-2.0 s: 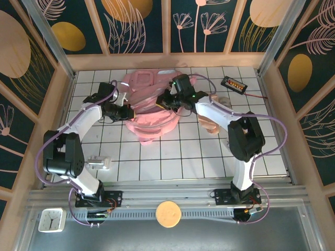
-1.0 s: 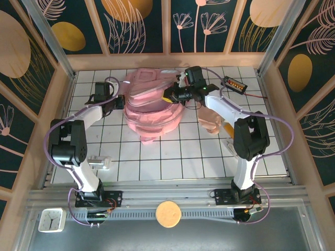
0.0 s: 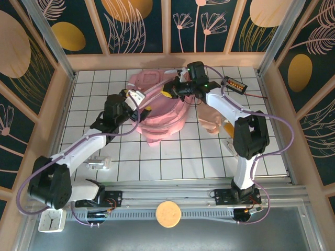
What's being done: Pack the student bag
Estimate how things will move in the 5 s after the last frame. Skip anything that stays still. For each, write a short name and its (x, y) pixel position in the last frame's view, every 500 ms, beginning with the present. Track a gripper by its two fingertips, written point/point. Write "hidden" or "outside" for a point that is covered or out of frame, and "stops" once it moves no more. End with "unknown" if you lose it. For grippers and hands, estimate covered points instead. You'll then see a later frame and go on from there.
pink backpack: (159, 104) (156, 105) (153, 107) (151, 109) (151, 109) (151, 109) (151, 109) (151, 109) (152, 107) stops
peach fabric pouch: (209, 113) (209, 113) (209, 113) (208, 113) (206, 113) (204, 112) (203, 102) (168, 104) (159, 102) (155, 101) (153, 101)
robot's left gripper: (132, 93)/(148, 106) (142, 89)/(150, 96) (142, 91)/(143, 91) (137, 94)/(138, 95) (137, 96)/(138, 97) (137, 97)/(138, 97) (137, 97)/(138, 98) (141, 95)/(142, 95) (143, 94)/(144, 94) stops
robot's right gripper: (161, 92)/(161, 92) (158, 92)/(158, 92) (168, 86)/(181, 94) (208, 109)/(222, 119) (205, 118)/(220, 123) (205, 123)/(210, 124) (205, 114)/(205, 114) (170, 116)/(171, 117) (161, 117)/(162, 117) (150, 107)/(152, 109) (153, 107)/(160, 113)

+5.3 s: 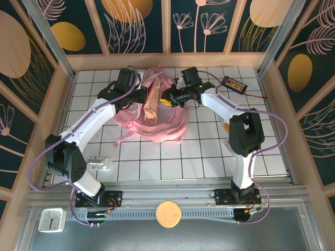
pink backpack: (152, 106) (152, 106) (152, 105) (153, 108) (155, 109) (154, 109) (154, 109) (154, 110) (156, 113) stops
peach fabric pouch: (152, 101) (151, 102) (150, 102) (150, 106) (152, 107) (152, 106) (152, 106) (152, 107) (153, 109) stops
robot's right gripper: (160, 100)/(162, 102) (148, 100)/(148, 100) (147, 100)/(147, 100) (149, 104)/(149, 104) (157, 102)/(157, 103) (149, 89)/(149, 89) (149, 88)/(149, 89) (147, 88)/(149, 91) (158, 98)/(162, 104) (211, 106)/(222, 114) (218, 106)/(234, 109)

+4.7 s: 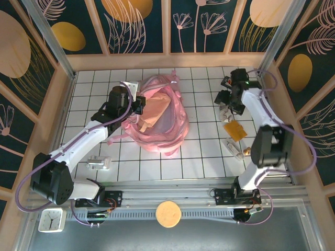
small grey plush toy: (226, 109) (223, 109) (221, 110) (211, 110) (167, 108) (152, 105) stops
robot's left gripper: (142, 98)/(143, 98) (142, 98)/(143, 98) (142, 98)/(143, 98) (142, 98)/(143, 98) (144, 96)/(145, 96) (143, 95)/(144, 95) (144, 96)/(145, 96) (144, 96)/(145, 96) (146, 97)/(147, 97) (149, 100)/(149, 100) (149, 101)/(149, 101)
robot's right gripper: (219, 104)/(234, 111) (218, 105)/(234, 107) (218, 109)/(229, 110) (210, 104)/(219, 108) (156, 101)/(162, 109) (148, 91)/(156, 104) (154, 94)/(165, 106) (181, 107)/(196, 117) (206, 131)/(221, 143) (217, 141)/(231, 154) (232, 139)/(242, 155)

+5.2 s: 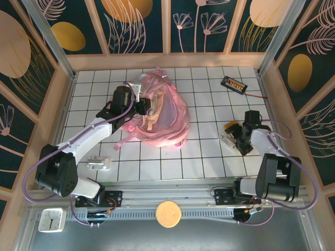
pink backpack: (154, 110) (154, 110) (153, 109) (152, 109) (151, 108) (151, 107) (150, 108) (146, 105) (144, 101) stops
slim clear plastic case: (229, 143) (200, 135) stops
robot's left gripper: (148, 101)/(149, 101) (148, 101)/(149, 101) (135, 97)/(146, 97) (120, 121)/(126, 115) (122, 118)/(126, 112) (126, 109)/(126, 109) (124, 107)/(124, 107) (127, 116)/(127, 115) (130, 112)/(130, 112) (131, 107)/(131, 106) (132, 106)/(132, 106)
robot's right gripper: (228, 135)/(238, 150) (195, 122)/(209, 133) (162, 119)/(178, 123) (157, 121)/(174, 125) (159, 118)/(175, 123) (164, 114)/(180, 119) (147, 129)/(163, 131) (156, 130)/(170, 134) (153, 129)/(166, 129) (149, 120)/(158, 121) (150, 115)/(158, 117)

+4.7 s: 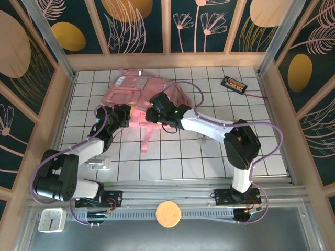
pink backpack: (144, 100) (144, 100) (143, 100) (144, 100) (150, 102) (155, 104) (155, 102) stops
robot's left gripper: (131, 107)/(131, 106) (132, 106)/(132, 106) (132, 106)/(132, 106) (129, 110)/(129, 110) (123, 99)/(123, 99) (117, 104)/(122, 90) (133, 120)/(135, 105) (136, 116)/(137, 108) (138, 114)/(138, 114) (134, 114)/(134, 114) (123, 116)/(131, 108)
robot's right gripper: (150, 116)/(158, 117) (150, 115)/(157, 116) (152, 116)/(153, 116) (174, 117)/(174, 117) (163, 122)/(163, 122) (145, 125)/(146, 125) (146, 124)/(146, 124) (146, 124)/(146, 124) (146, 124)/(146, 124) (177, 118)/(177, 118) (181, 106)/(181, 106)

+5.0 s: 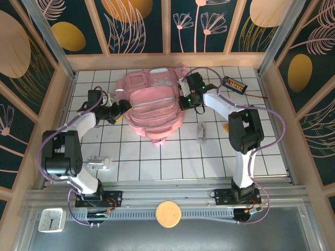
robot's left gripper: (123, 116)/(131, 108) (140, 124)/(148, 113) (142, 132)/(145, 127) (141, 133)/(143, 129) (139, 134)/(141, 130) (133, 134)/(138, 126) (124, 128)/(132, 116) (122, 112)/(131, 100) (124, 115)/(132, 103) stops
robot's right gripper: (181, 106)/(181, 106) (162, 124)/(162, 124) (168, 123)/(168, 123) (180, 101)/(180, 100) (181, 102)/(181, 102) (183, 104)/(195, 97) (168, 111)/(176, 96) (163, 116)/(169, 102) (160, 116)/(164, 104) (162, 119)/(164, 109) (162, 120)/(163, 113)

